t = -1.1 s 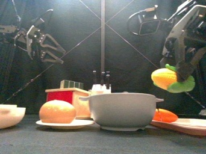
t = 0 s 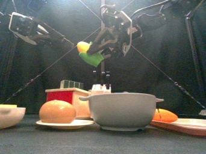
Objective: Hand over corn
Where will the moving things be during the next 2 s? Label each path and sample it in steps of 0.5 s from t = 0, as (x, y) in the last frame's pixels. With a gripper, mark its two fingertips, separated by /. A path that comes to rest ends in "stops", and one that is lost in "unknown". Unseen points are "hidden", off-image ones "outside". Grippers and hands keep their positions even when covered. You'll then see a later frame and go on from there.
toy corn with green husk: (90, 54) (83, 53) (81, 50) stops
left gripper: (74, 46)/(62, 47) (77, 39)/(59, 44) (76, 40)/(65, 46) (78, 45)/(71, 46) (77, 46)/(73, 46)
right gripper: (89, 53)/(96, 59) (81, 52)/(90, 59) (78, 48)/(87, 56) stops

